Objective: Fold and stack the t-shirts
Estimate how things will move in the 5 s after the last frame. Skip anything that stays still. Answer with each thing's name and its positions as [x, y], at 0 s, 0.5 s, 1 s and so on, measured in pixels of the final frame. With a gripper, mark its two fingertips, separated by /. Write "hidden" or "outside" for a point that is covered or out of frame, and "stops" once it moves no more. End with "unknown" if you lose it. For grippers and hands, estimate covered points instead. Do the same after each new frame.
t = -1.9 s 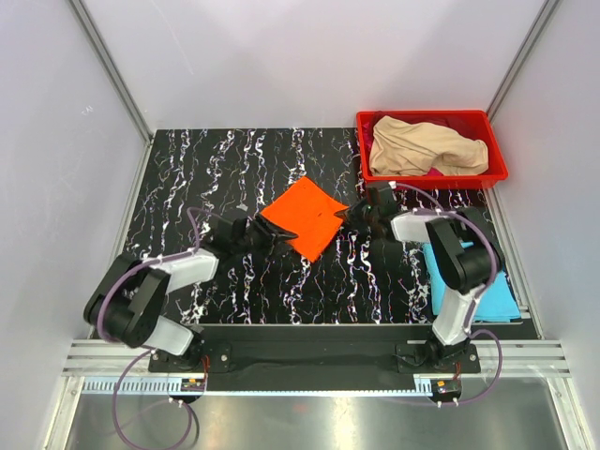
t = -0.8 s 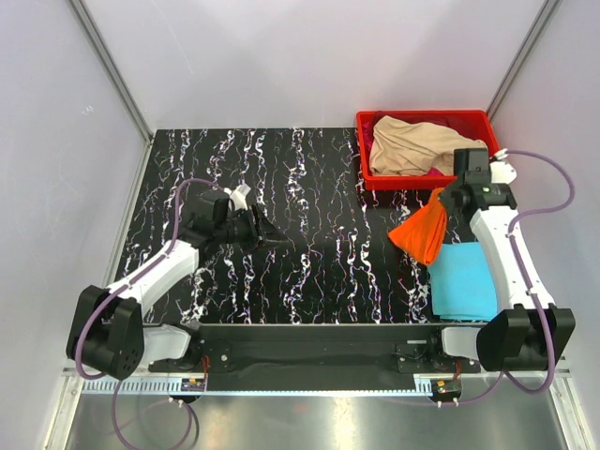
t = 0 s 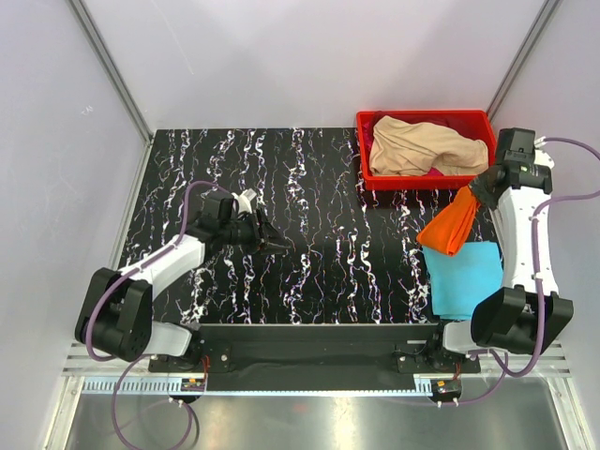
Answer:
folded orange t-shirt: [451, 224] [454, 235] [457, 246] [460, 258] [462, 270] [471, 276] stops
robot's right gripper: [477, 196]/[477, 196] [483, 201]/[483, 201] [494, 217]/[494, 217] [493, 240]/[493, 240] [499, 283]/[499, 283] [504, 287]/[515, 314] [489, 276]/[489, 276] [507, 299]/[507, 299] [493, 317]/[493, 317] [507, 293]/[507, 293] [486, 274]/[486, 274]

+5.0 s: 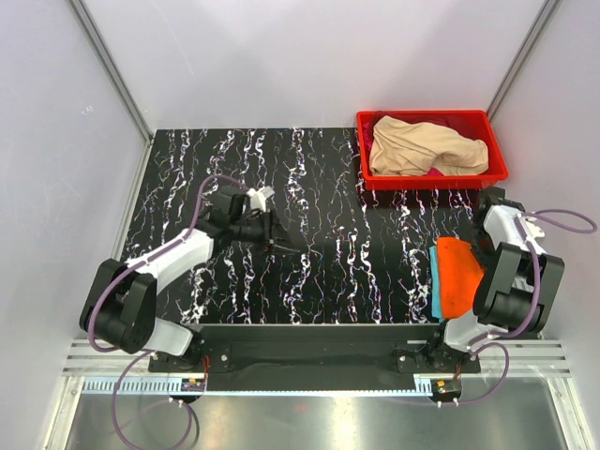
robot's left gripper: [296, 251]/[300, 249] [404, 224]/[405, 224] [448, 237]/[448, 237] [447, 253]/[447, 253] [442, 251]/[442, 251] [441, 248]/[441, 248] [453, 310]/[453, 310] [452, 317]/[452, 317] [434, 322]/[434, 322] [399, 272]/[400, 272] [285, 267]/[294, 269]
robot's right gripper: [487, 272]/[487, 272] [502, 261]/[502, 261] [504, 255]/[504, 255] [504, 249]/[504, 249] [502, 255]/[502, 255] [510, 259]/[510, 259] [503, 290]/[503, 290] [499, 285]/[499, 285] [498, 283]/[498, 283] [470, 230]/[470, 230] [370, 227]/[372, 228]

